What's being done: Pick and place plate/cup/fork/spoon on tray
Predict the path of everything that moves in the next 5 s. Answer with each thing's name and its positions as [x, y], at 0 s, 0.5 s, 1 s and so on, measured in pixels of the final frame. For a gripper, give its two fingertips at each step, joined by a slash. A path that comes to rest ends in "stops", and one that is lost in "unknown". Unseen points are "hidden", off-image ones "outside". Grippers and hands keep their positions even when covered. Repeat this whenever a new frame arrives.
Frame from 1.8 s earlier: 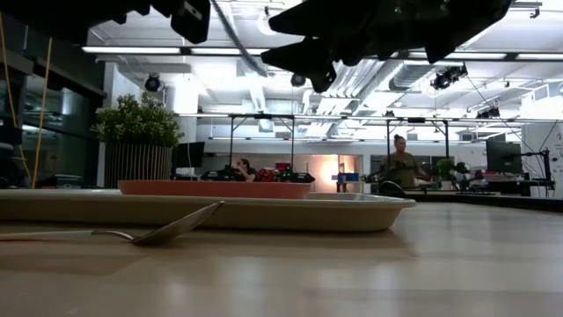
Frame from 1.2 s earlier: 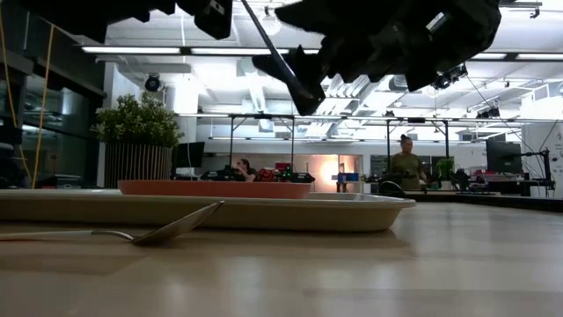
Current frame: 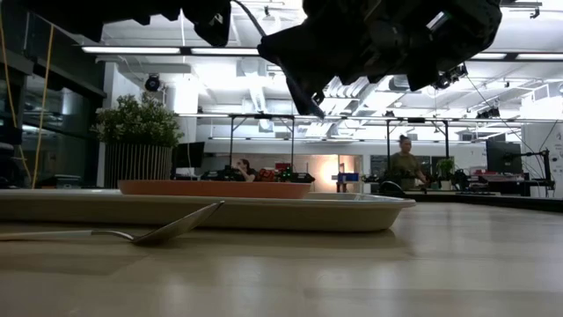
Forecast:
iridescent fork: [275, 53] [268, 60] [262, 63] [289, 48] [306, 44] [266, 30] [245, 40] [245, 40] [221, 54] [196, 69] [147, 86]
robot's left gripper: outside outside outside [191, 11]/outside [229, 36]/[227, 16] [239, 32]/[237, 11] [237, 21]/outside [247, 24]/[248, 10] [248, 20]/[248, 19] [229, 28]/[229, 28] [161, 74]/[161, 74]
robot's right gripper: [266, 48]/[265, 49] [262, 62]/[262, 62] [261, 90]/[261, 90] [276, 57]/[276, 57] [306, 56]/[306, 56] [260, 39]/[260, 39] [241, 50]/[241, 50] [240, 52]/[240, 52] [240, 56]/[240, 56] [249, 80]/[252, 85] [285, 115]/[288, 121]

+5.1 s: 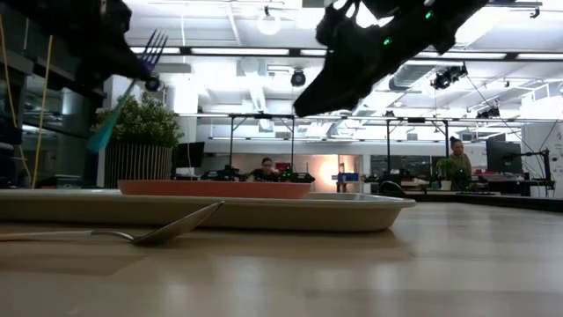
iridescent fork: [129, 91] [115, 158] [115, 171] [105, 189] [105, 193] [104, 197] [102, 200] [102, 201] [102, 201] [102, 201] hidden
robot's left gripper: [149, 78]/[149, 78] [150, 146]/[150, 146] [141, 172]/[141, 172] [142, 188]/[142, 188] [141, 190]/[141, 190] [132, 201]/[137, 199] [142, 186]/[149, 183] [135, 186]/[141, 185] [119, 189]/[119, 189] [103, 194]/[103, 194] [98, 202]/[98, 202]
robot's right gripper: [295, 109]/[296, 115] [322, 88]/[321, 95] stops

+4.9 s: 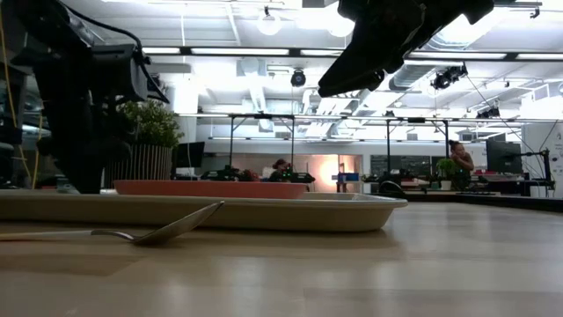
beige tray: [194, 210] [209, 210] [209, 210] [216, 211] [223, 211] [226, 212] stops
salmon pink plate: [209, 190] [219, 190] [219, 190] [225, 190] [231, 190] [232, 190] [229, 190] stops
robot's left gripper: [98, 201]/[98, 201] [105, 195]/[105, 195] [99, 195]/[99, 195] [104, 204]/[104, 204] [112, 201]/[112, 201] [110, 201]/[110, 201] [83, 208]/[83, 208] [47, 196]/[47, 196] [8, 215]/[8, 215] [39, 212]/[39, 212] [58, 192]/[58, 192]

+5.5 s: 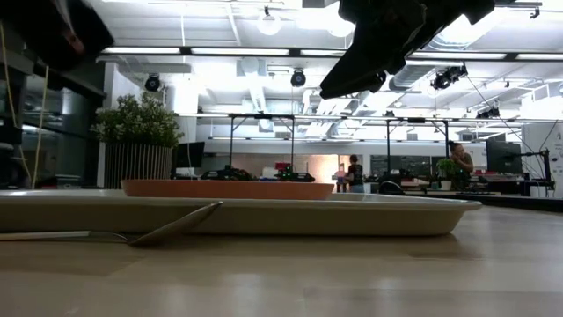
metal spoon with orange handle: [103, 232] [103, 232] [103, 232] [103, 232] [103, 232] [103, 232] [105, 232] [109, 205] [108, 115] [107, 136] [112, 169]
salmon pink plate: [227, 190] [231, 190] [235, 190] [251, 190] stops
robot's left gripper: [76, 35]/[76, 35] [25, 168]/[25, 168] [118, 202]/[118, 202] [161, 190]/[161, 190] [125, 134]/[100, 126] [149, 184]/[103, 181] [152, 232]/[113, 245] [132, 237]/[131, 237] [144, 130]/[144, 130] [152, 100]/[152, 100] [140, 169]/[140, 169]
robot's right gripper: [323, 90]/[323, 97] [322, 88]/[322, 96] [322, 96]/[322, 103] [322, 102]/[321, 108] [323, 104]/[322, 109] [324, 104]/[323, 110] [324, 105]/[323, 110] [324, 105]/[323, 111] [326, 106]/[324, 112] [327, 107]/[326, 112] [324, 101]/[323, 108]

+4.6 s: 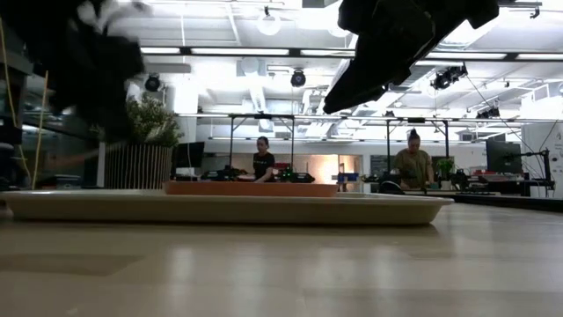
metal spoon with orange handle: [107, 149] [114, 176] [107, 192] [104, 199] [102, 200] stops
robot's left gripper: [140, 136]/[140, 136] [147, 167]/[147, 167] [138, 190]/[138, 190] [133, 201]/[135, 200] [129, 202]/[136, 202] [119, 194]/[131, 195] [151, 156]/[160, 156] [180, 84]/[183, 83] [195, 78]/[195, 74] outside outside
robot's right gripper: [327, 105]/[326, 111] [325, 102]/[324, 108] [327, 104]/[326, 111] [326, 104]/[325, 110] [326, 104]/[325, 110] [327, 104]/[326, 111] [327, 104]/[326, 111] [340, 118]/[337, 123] [356, 88]/[354, 91] [407, 62]/[405, 71] [435, 39]/[430, 55]

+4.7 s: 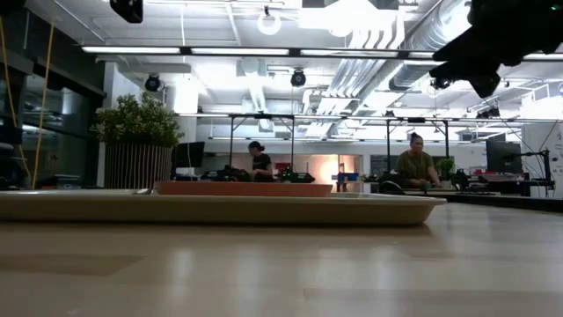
translucent purple cup: hidden hidden hidden hidden hidden hidden hidden hidden hidden [401, 2] [371, 38]
robot's right gripper: [431, 61]/[428, 74] [429, 19]/[423, 36] [419, 19]/[412, 35] outside/[507, 19] outside outside outside outside outside outside outside

